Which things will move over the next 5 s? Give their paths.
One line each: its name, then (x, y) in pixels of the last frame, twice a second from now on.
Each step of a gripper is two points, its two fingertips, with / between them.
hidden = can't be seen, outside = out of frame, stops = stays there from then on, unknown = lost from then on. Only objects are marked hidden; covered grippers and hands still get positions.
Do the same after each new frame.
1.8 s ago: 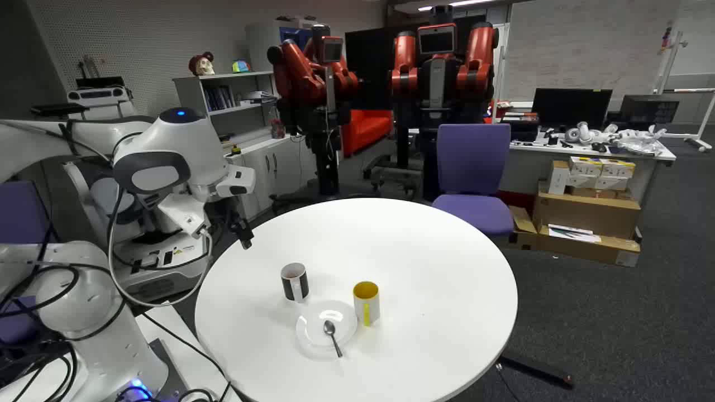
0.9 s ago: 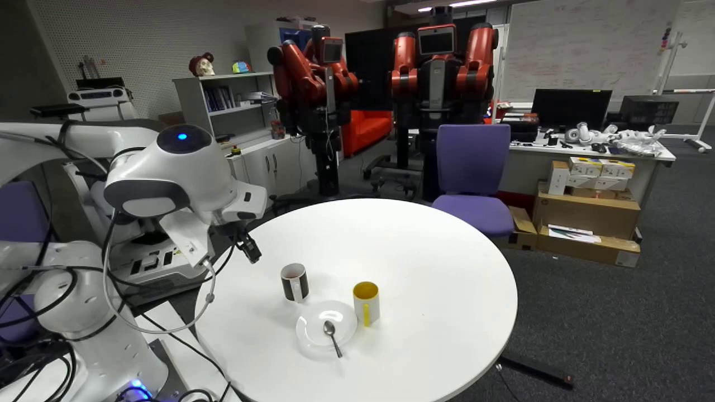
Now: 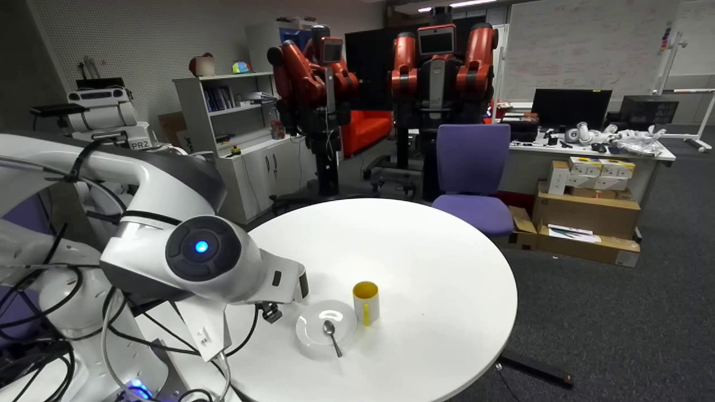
gripper: (273, 310)/(252, 276) (279, 343)/(259, 304) (285, 370)/(268, 327) (303, 370)/(287, 328) (319, 366)/(303, 325) (326, 369)/(311, 327) (325, 371)/(309, 329) (328, 368)/(314, 328) (335, 371)/(323, 331) (342, 380)/(329, 340) (347, 377)/(334, 339)

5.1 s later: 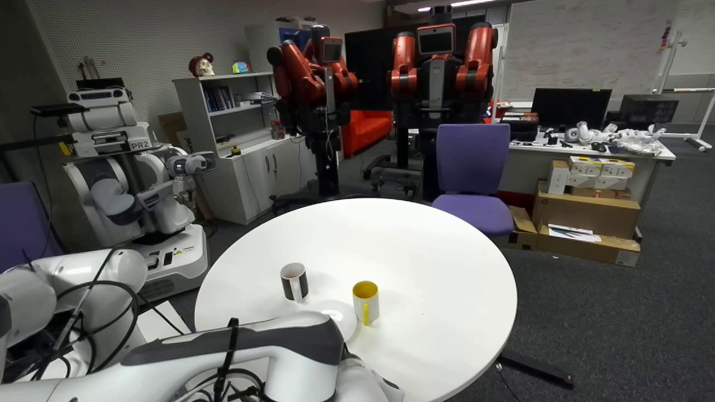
gripper: (347, 376)/(334, 339) (350, 369)/(337, 333) (347, 369)/(334, 335) (346, 373)/(334, 339) (344, 371)/(332, 338) (342, 368)/(331, 336) (344, 367)/(332, 335) (343, 364)/(333, 334) (344, 362)/(333, 332) stops

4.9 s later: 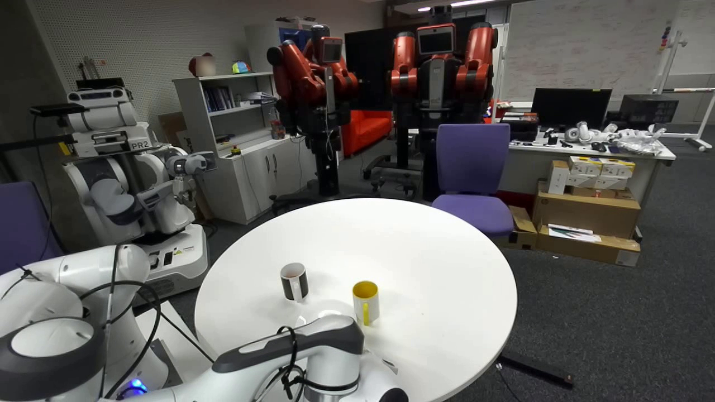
gripper: (342, 359)/(331, 329) (341, 360)/(330, 330) (340, 358)/(330, 329) (336, 348)/(332, 336) (334, 342)/(334, 341) (336, 341)/(335, 340) (339, 338)/(338, 337) (343, 328)/(342, 327) (346, 317)/(345, 316) (346, 306)/(345, 305) (340, 289)/(340, 288)

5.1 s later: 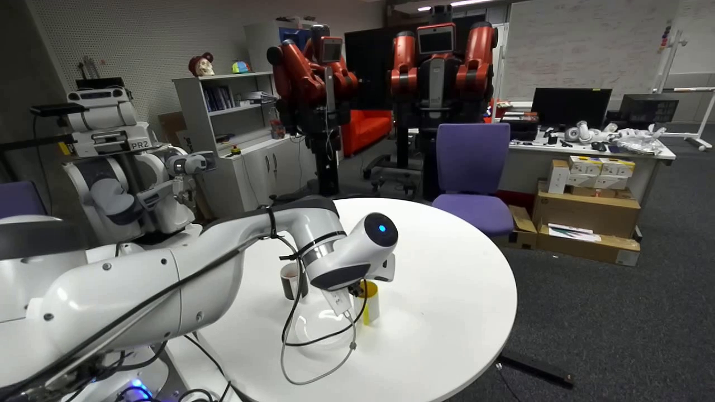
metal spoon: hidden hidden hidden (308, 249) (299, 244) (293, 242) (292, 242) (292, 242) (290, 245) (286, 251) (286, 257)
gripper: (340, 287)/(339, 286) (333, 268)/(332, 267) (321, 248)/(320, 247) (309, 243)/(308, 243) (296, 235)/(295, 235) (289, 231)/(288, 231) (289, 232)/(288, 232) (289, 232)/(288, 232) (288, 232)/(288, 231) (284, 235)/(283, 235) (283, 247)/(282, 247)

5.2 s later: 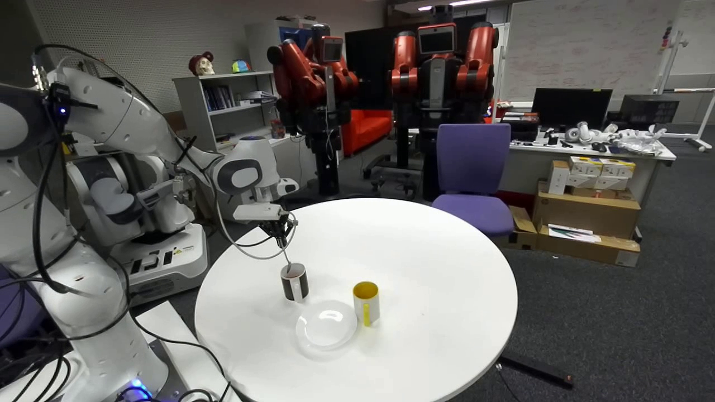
metal spoon: (287, 259) (291, 259) (294, 262) (290, 264) (287, 267) (291, 268) (296, 272) (302, 271) (305, 270) (302, 272) (300, 268)
gripper: (285, 247)/(284, 247) (289, 247)/(289, 247) (292, 251)/(291, 251) (289, 256)/(288, 257) (287, 259)/(286, 259) (290, 259)/(290, 259) (295, 263)/(294, 263) (302, 260)/(301, 260) (305, 260)/(305, 260) (301, 262)/(300, 262) (299, 258)/(298, 258)

